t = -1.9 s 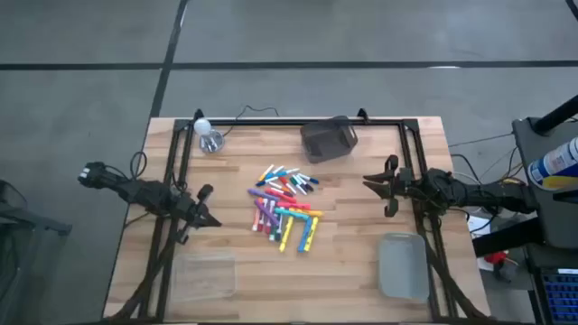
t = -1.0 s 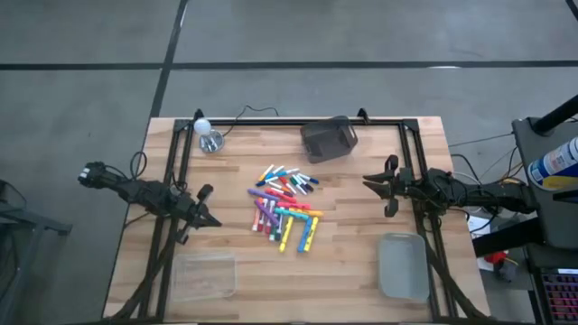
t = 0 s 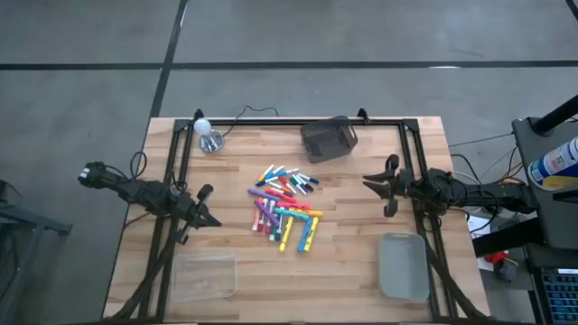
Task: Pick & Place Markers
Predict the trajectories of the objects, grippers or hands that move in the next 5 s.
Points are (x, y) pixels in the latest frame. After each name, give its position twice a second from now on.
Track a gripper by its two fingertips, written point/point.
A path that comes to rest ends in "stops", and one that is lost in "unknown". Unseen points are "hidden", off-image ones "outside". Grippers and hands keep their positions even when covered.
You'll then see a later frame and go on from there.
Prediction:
orange marker: (306, 212) (306, 212) (306, 212) (306, 212) (306, 212) (306, 212) (306, 212) (306, 212) (306, 212) (312, 214) (342, 224)
robot's left gripper: (222, 227)/(222, 227) (223, 226)/(223, 226) (203, 188)/(203, 188) (170, 144)/(170, 144) (211, 149)/(211, 149) (207, 149)/(207, 149) stops
robot's right gripper: (362, 182)/(362, 178) (364, 181)/(364, 178) (383, 150)/(381, 151) (377, 156)/(375, 156) (353, 184)/(354, 183) (321, 198)/(324, 196) (312, 213)/(316, 206) (310, 216)/(312, 209) (313, 218)/(314, 212) (314, 216)/(315, 214) (330, 213)/(332, 211)

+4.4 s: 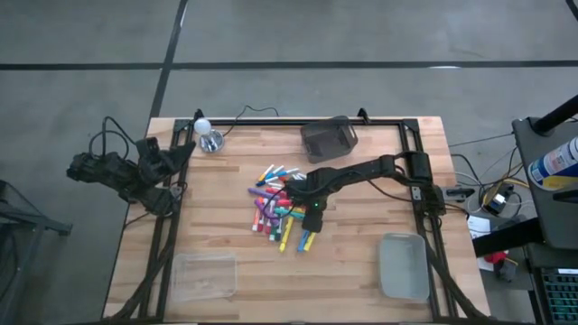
orange marker: (306, 212) (336, 222) (365, 232) (392, 244) (402, 259) (401, 259) (400, 261) (398, 268) hidden (399, 266) (400, 266)
robot's right gripper: (313, 216)/(313, 214) (325, 214)/(326, 211) (354, 224)/(357, 222) (404, 264)/(407, 263) (407, 271)/(410, 270) (405, 271)/(408, 270) (404, 272)/(408, 271) (400, 277)/(409, 273) (373, 263)/(379, 258) (332, 233)/(334, 227) (312, 225)/(312, 218)

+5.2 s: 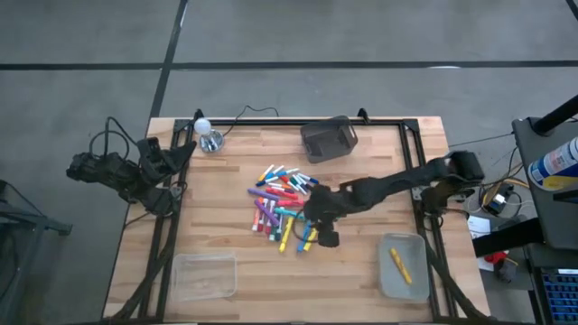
yellow marker: (312, 234) (312, 235) (312, 236) (312, 237) (312, 237) (313, 236) (320, 237) (340, 237) (375, 254) (395, 264) (394, 272)
robot's right gripper: (310, 228)/(309, 221) (321, 231)/(319, 228) (325, 231)/(323, 228) (311, 239)/(314, 235) (309, 241)/(320, 237) (310, 237)/(321, 234) (317, 237)/(318, 236) (339, 238)/(341, 237) (383, 247)/(385, 246) (394, 265)/(396, 264) (394, 270)/(407, 267)

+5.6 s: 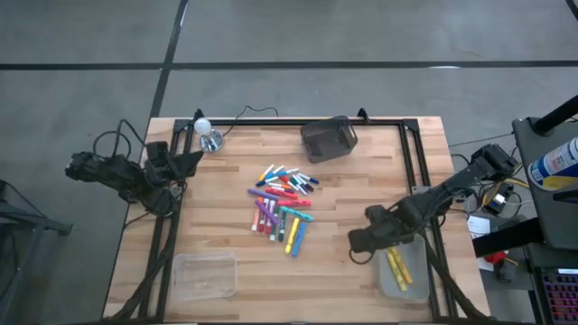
teal marker: (296, 213) (296, 213) (296, 213) (296, 213) (298, 214) (303, 213) hidden (376, 230) (385, 244) (394, 257) (397, 266)
robot's right gripper: (364, 247)/(376, 245) (321, 227)/(329, 219) (299, 215)/(302, 206) (299, 220)/(301, 212) (301, 219)/(302, 214) (312, 218)/(313, 216) (342, 221)/(344, 218) (385, 249)/(388, 247) (400, 270)/(403, 269) (400, 275)/(409, 271) (374, 261)/(380, 255)

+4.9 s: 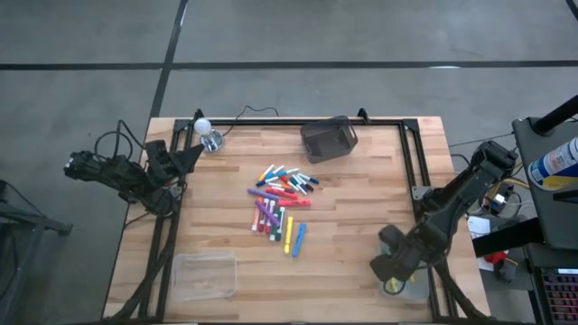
pink marker: (294, 203) (294, 203) (294, 203) (294, 203) (294, 203) (294, 203) (296, 202) (304, 193) (364, 211) (398, 254) hidden
robot's right gripper: (384, 268)/(392, 263) (339, 224)/(343, 219) (310, 198)/(312, 193) (295, 202)/(297, 198) (298, 207)/(299, 200) (302, 208)/(302, 202) (305, 207)/(306, 205) (318, 205)/(320, 203) (367, 227)/(369, 225) (401, 266)/(404, 265) (406, 279)/(415, 274)

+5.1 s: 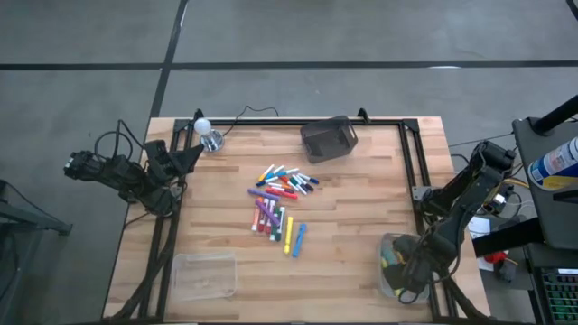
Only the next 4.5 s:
blue marker: (299, 240) (299, 240) (299, 240) (299, 240) (299, 240) hidden hidden hidden hidden (323, 206)
robot's right gripper: (405, 279)/(414, 275) (368, 261)/(374, 256) (320, 244)/(318, 238) (302, 235)/(298, 230) (298, 236)/(294, 231) (308, 239)/(303, 234) (308, 238)/(307, 236) (304, 227)/(304, 225) (301, 193)/(299, 192) (326, 213)/(326, 212)

